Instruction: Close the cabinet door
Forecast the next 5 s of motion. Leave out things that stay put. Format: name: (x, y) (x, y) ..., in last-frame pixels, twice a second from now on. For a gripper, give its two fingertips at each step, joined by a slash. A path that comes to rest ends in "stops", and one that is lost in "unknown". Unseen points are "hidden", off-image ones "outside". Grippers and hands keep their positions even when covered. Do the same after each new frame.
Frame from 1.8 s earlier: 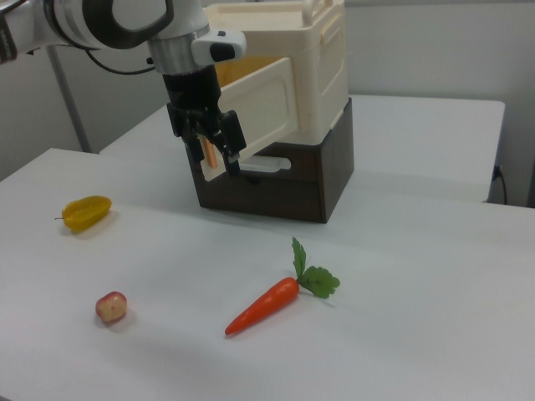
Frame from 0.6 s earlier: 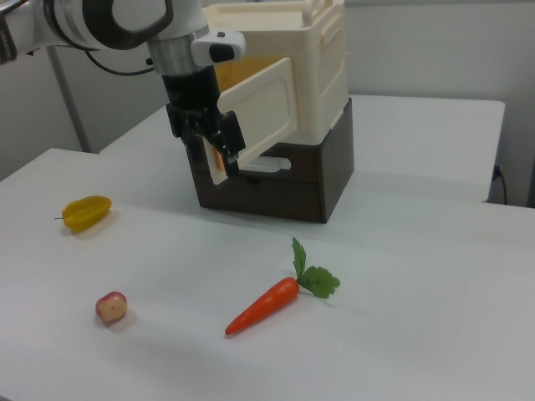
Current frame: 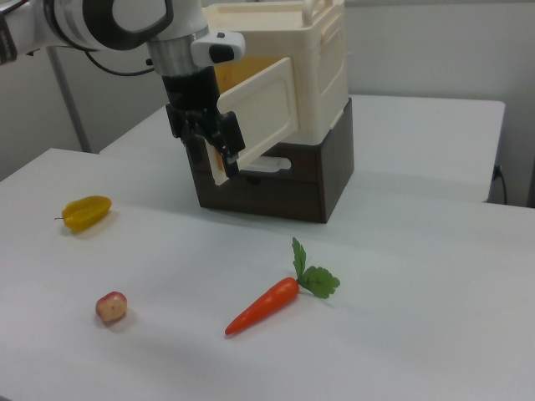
gripper: (233, 175)/(200, 163) (233, 175)/(200, 163) (233, 175)/(200, 164) (232, 175)/(199, 164) (232, 175)/(199, 164) (231, 175)/(199, 164) (231, 176)/(198, 164) (231, 176)/(198, 164) (222, 178)/(189, 168) (215, 186)/(185, 175) (208, 179)/(178, 165)

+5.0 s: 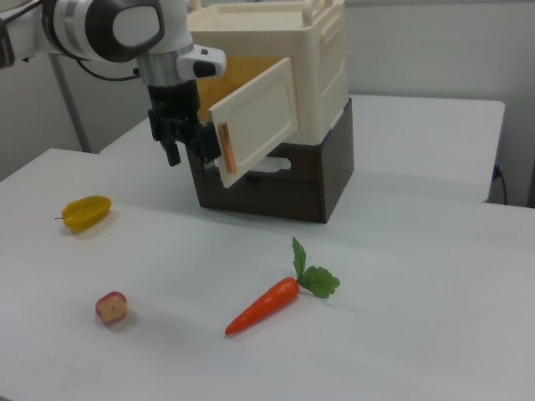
cream cabinet door with orange handle: (257, 119) (257, 119) (257, 119) (255, 119) (252, 118) (250, 117) (244, 113) (238, 107) (237, 103) (237, 98) (238, 95)
gripper: (208, 179)/(178, 166) (210, 175)/(177, 163) (211, 178)/(193, 175) (215, 178)/(215, 178) (224, 171)/(224, 171) (223, 159)/(223, 159) (203, 152)/(202, 152) (195, 141)/(195, 141) (188, 124)/(186, 124) (190, 110)/(188, 109) (194, 99)/(189, 98)

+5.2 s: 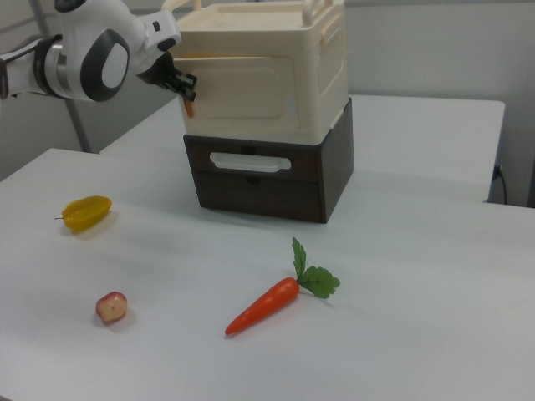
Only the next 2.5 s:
gripper: (194, 97)/(189, 96) (196, 92)/(191, 91) (195, 89)/(191, 88) (190, 111)/(186, 110) (174, 140)/(169, 137) (171, 173)/(146, 162)

